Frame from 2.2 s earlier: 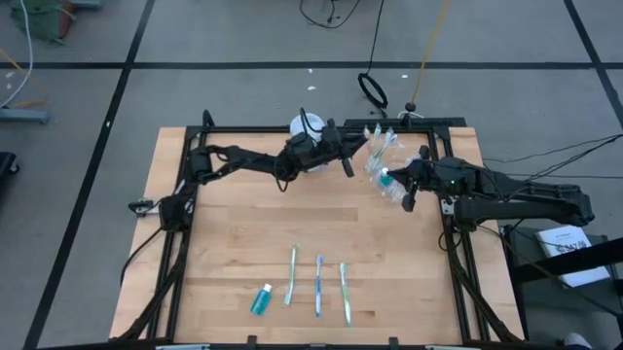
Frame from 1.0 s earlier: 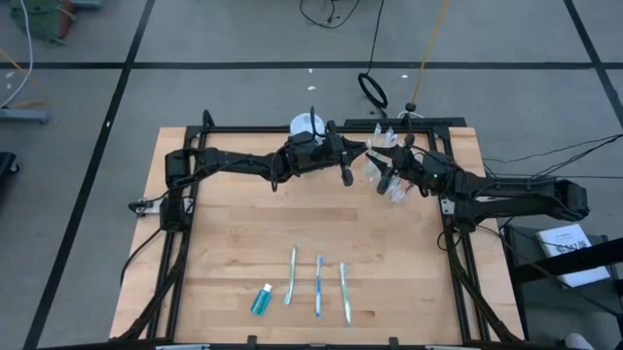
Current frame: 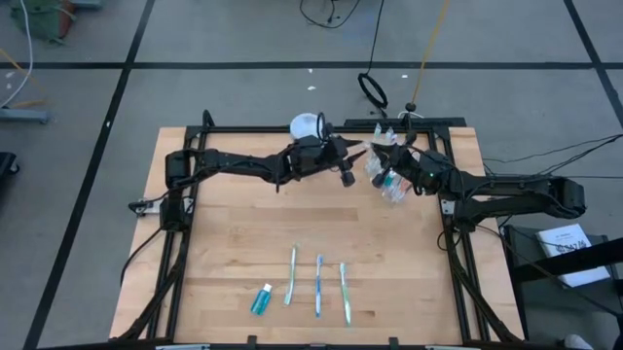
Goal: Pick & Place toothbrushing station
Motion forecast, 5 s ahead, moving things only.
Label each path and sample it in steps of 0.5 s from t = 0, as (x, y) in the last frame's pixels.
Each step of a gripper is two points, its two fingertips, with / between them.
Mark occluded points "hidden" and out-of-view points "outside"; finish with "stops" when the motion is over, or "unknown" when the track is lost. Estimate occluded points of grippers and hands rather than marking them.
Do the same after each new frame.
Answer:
white and green toothbrush: (368, 153) (376, 151) (385, 149) (387, 149) (384, 151) (381, 153) stops
robot's left gripper: (363, 142)/(366, 151) (351, 137)/(358, 150) (325, 123)/(333, 136) (293, 127)/(301, 141) (297, 148)/(303, 163) (297, 158)/(303, 172) (281, 188)/(284, 202) (265, 245)/(270, 259) (250, 289)/(261, 299) (257, 287)/(268, 296) (263, 280)/(268, 285)
robot's right gripper: (370, 143)/(370, 143) (382, 135)/(382, 135) (384, 141)/(384, 141) (386, 148)/(386, 148) (380, 157)/(380, 157) (379, 157)/(381, 156) (378, 159)/(382, 154) (375, 164)/(379, 158) (376, 153)/(380, 147) stops

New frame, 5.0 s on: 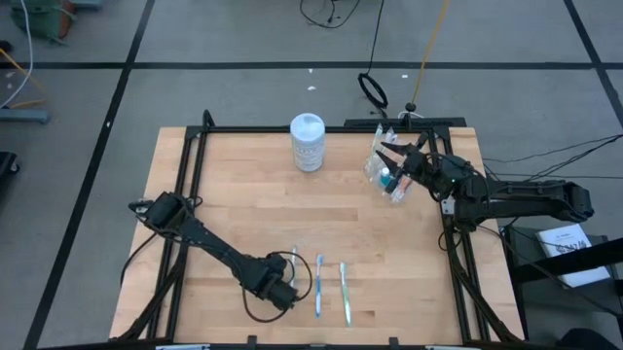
small teal mouthwash bottle: hidden hidden (312, 196) (337, 187) (341, 185) (345, 183) (349, 182) (354, 176) (364, 163) (360, 169) (371, 172)
robot's left gripper: (263, 280)/(268, 285) (278, 245)/(283, 249) (310, 186)/(314, 192) (337, 186)/(339, 193) (345, 183)/(346, 191) (348, 182)/(349, 189) (349, 180)/(350, 188) (347, 171)/(350, 185) (313, 128)/(321, 145) (281, 96)/(289, 112) (284, 94)/(292, 109)
robot's right gripper: (377, 150)/(381, 143) (377, 149)/(381, 143) (365, 180)/(366, 172) (352, 185)/(352, 178) (353, 182)/(353, 174) (352, 181)/(352, 173) (353, 181)/(352, 174) (350, 178)/(351, 171) (361, 158)/(364, 153) (356, 160)/(361, 156) (371, 164)/(376, 162)

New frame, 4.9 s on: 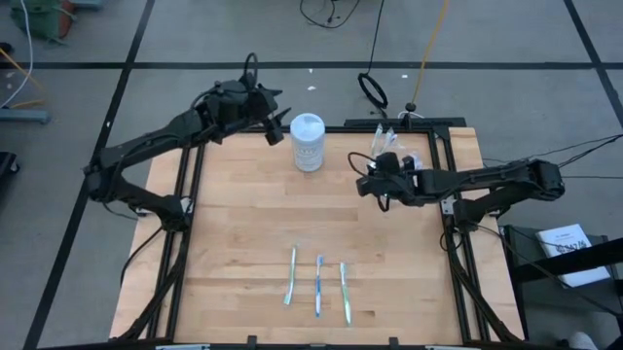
small teal mouthwash bottle: (371, 172) hidden hidden hidden hidden hidden (388, 187) stops
robot's left gripper: (282, 92)/(290, 107) (293, 96)/(299, 111) (296, 95)/(302, 111) (296, 96)/(303, 111) (297, 96)/(303, 111) (295, 98)/(302, 114) (292, 106)/(298, 120) (291, 108)/(297, 122) stops
robot's right gripper: (369, 165)/(374, 162) (377, 162)/(382, 161) (380, 167)/(386, 165) (381, 168)/(386, 167) (382, 175)/(389, 172) (368, 175)/(375, 170) (340, 209)/(343, 201) (342, 257)/(347, 251) (335, 284)/(342, 280) (339, 281)/(346, 278) (348, 277)/(355, 274)

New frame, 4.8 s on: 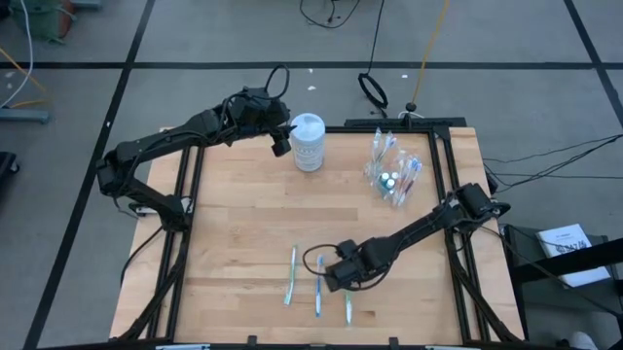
white and green toothbrush: (348, 295) (349, 295) (357, 274) (384, 224) (400, 186) (400, 169) (400, 171) (401, 176) (400, 178) stops
robot's left gripper: (289, 111)/(295, 126) (290, 112)/(296, 126) (296, 119)/(300, 134) (296, 122)/(300, 136) (296, 122)/(302, 136) (297, 123)/(302, 137) (297, 123)/(302, 137) (297, 123)/(302, 137) (297, 123)/(302, 137) (296, 125)/(301, 139) (293, 128)/(298, 142)
robot's right gripper: (345, 279)/(353, 276) (345, 274)/(351, 271) (345, 260)/(345, 260) (372, 189)/(372, 189) (401, 156)/(402, 156) (398, 167)/(399, 167) (399, 168)/(399, 168) (400, 177)/(400, 177) (397, 178)/(398, 178) (395, 180)/(400, 178) (391, 181)/(396, 178)

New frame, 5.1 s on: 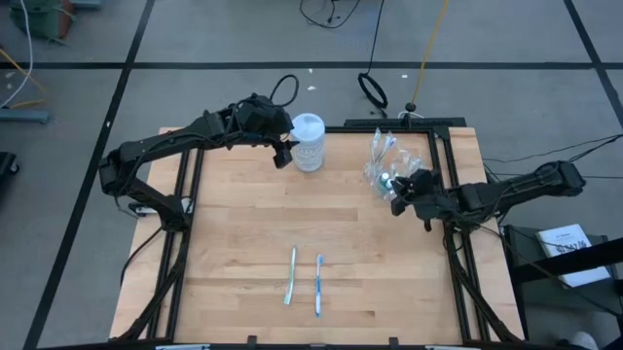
white and green toothbrush: (291, 276) (291, 276) (291, 276) (291, 276) (291, 276) (291, 276) (293, 273) (309, 261) (346, 212) (372, 171) (378, 158)
robot's left gripper: (293, 129)/(298, 142) (296, 148)/(300, 162) (284, 202)/(289, 216) (283, 258)/(274, 271) (300, 272)/(289, 282) (303, 270)/(290, 278) (299, 272)/(288, 277) (306, 264)/(305, 264) (353, 212)/(353, 212) (371, 170)/(371, 170) (383, 157)/(383, 157)
robot's right gripper: (392, 181)/(396, 178) (377, 195)/(379, 190) (370, 202)/(373, 197) (369, 202)/(372, 197) (367, 188)/(370, 183) (360, 196)/(362, 190) (360, 195)/(365, 185) (366, 191)/(371, 181) (384, 200)/(387, 191) stops

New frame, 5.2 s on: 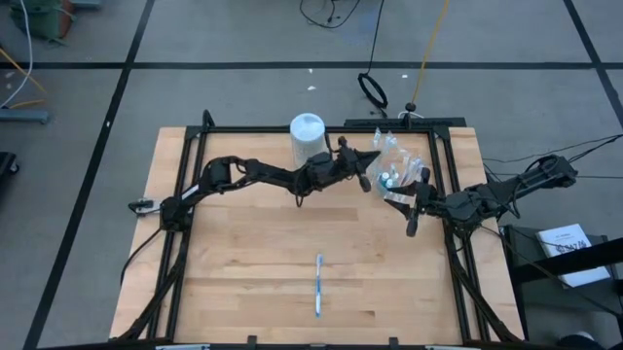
robot's left gripper: (380, 154)/(380, 154) (374, 155)/(375, 156) (373, 167)/(374, 169) (369, 157)/(373, 170) (306, 143)/(312, 161) (266, 155)/(272, 172) (260, 158)/(267, 175) (264, 156)/(270, 174) stops
robot's right gripper: (386, 199)/(388, 190) (386, 199)/(388, 190) (386, 199)/(388, 190) (386, 199)/(388, 190) (378, 195)/(381, 187) (337, 233)/(337, 224) (322, 254)/(326, 249) (317, 262)/(321, 260) (311, 255)/(314, 251) (304, 247)/(306, 240) (304, 256)/(308, 245)

